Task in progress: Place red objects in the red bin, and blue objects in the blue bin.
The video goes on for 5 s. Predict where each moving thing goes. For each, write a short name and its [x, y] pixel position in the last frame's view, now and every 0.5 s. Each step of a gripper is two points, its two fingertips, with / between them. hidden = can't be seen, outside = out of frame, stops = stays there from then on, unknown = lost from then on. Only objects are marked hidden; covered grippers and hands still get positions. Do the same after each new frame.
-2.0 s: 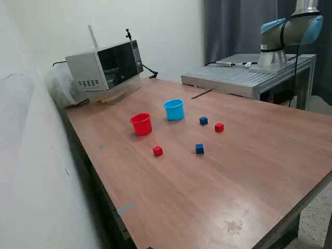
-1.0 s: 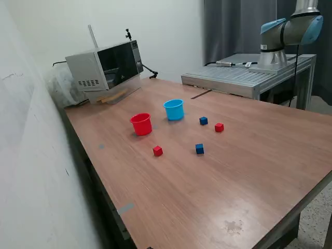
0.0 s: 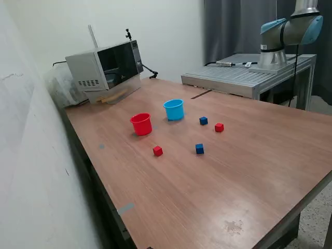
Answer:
blue cube: [203, 121] [203, 121] [203, 121] [203, 121] [203, 121] [203, 121] [203, 121] [203, 121] [203, 121] [203, 116] [202, 111]
gripper: outside outside [201, 55]/[213, 58] [200, 83]/[209, 89] [203, 99]/[212, 106] [203, 106]/[212, 114] [200, 110]/[209, 118] [199, 113]/[207, 121] [200, 117]/[203, 120] [201, 119]/[201, 119] [201, 116]/[201, 116]

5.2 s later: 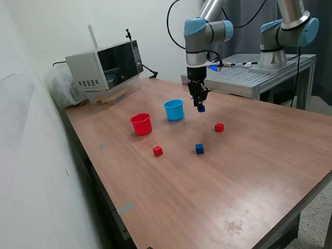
gripper: [199, 107]/[199, 107] [182, 91]/[182, 91] [169, 92]/[169, 92] [169, 89]/[171, 92] [186, 61]/[198, 64] [221, 24]/[241, 22] [216, 27]/[233, 22] [205, 94]/[217, 101] [201, 129]/[209, 141] [193, 138]/[200, 151] [196, 149]/[196, 149]

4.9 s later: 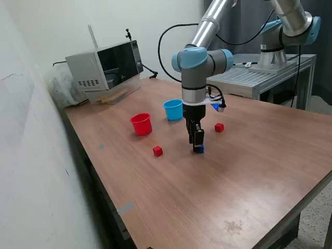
blue cube: [200, 148] [202, 147] [203, 146] [203, 146] [203, 146] [203, 146] [203, 146] [203, 146] [205, 146] [207, 146] [207, 144]
gripper: [195, 149]/[195, 149] [198, 144]/[198, 144] [198, 133]/[198, 133] [205, 134]/[205, 134] [197, 130]/[222, 134] [200, 135]/[226, 136] [196, 138]/[221, 138] [198, 140]/[223, 140] [199, 143]/[224, 143] [210, 149]/[210, 149] [208, 146]/[208, 146]

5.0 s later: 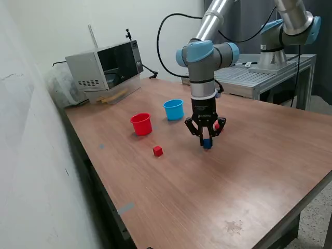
blue cube: [207, 144] [195, 101] [182, 86] [180, 89] [178, 92] hidden hidden hidden hidden hidden hidden
gripper: [208, 146]/[208, 146] [196, 103]/[196, 103] [181, 86]/[181, 86] [180, 88]/[180, 88] [177, 94]/[177, 94] [176, 95]/[176, 95] [171, 82]/[182, 85] [190, 47]/[204, 46] [223, 45]/[244, 44] [222, 83]/[243, 85] [212, 110]/[230, 114]

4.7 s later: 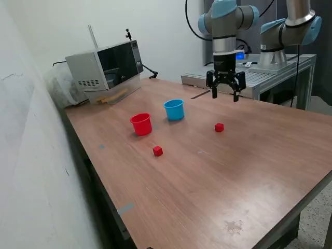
red cube: [219, 128] [219, 128] [219, 128] [219, 128] [220, 122] [221, 117] [220, 107] [197, 89] [157, 90] [142, 100] [140, 106]
gripper: [217, 98]/[236, 101] [210, 112]/[228, 117] [211, 115]/[229, 119] [212, 119]/[232, 122] [220, 125]/[227, 126] [225, 126]/[225, 126] [222, 103]/[222, 103] [203, 83]/[203, 83] [152, 89]/[152, 89] [142, 99]/[142, 99] [140, 105]/[140, 105]

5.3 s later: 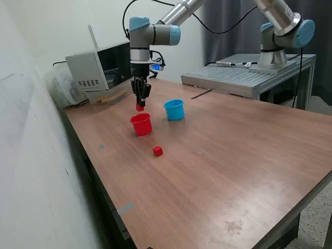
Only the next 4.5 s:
gripper: [141, 106]/[141, 106] [140, 106]/[140, 106] [135, 100]/[144, 105] [138, 83]/[149, 87] [146, 74]/[161, 77] [144, 98]/[160, 102] [146, 125]/[162, 130] [152, 142]/[167, 149] [150, 144]/[166, 151] [160, 152]/[160, 152]

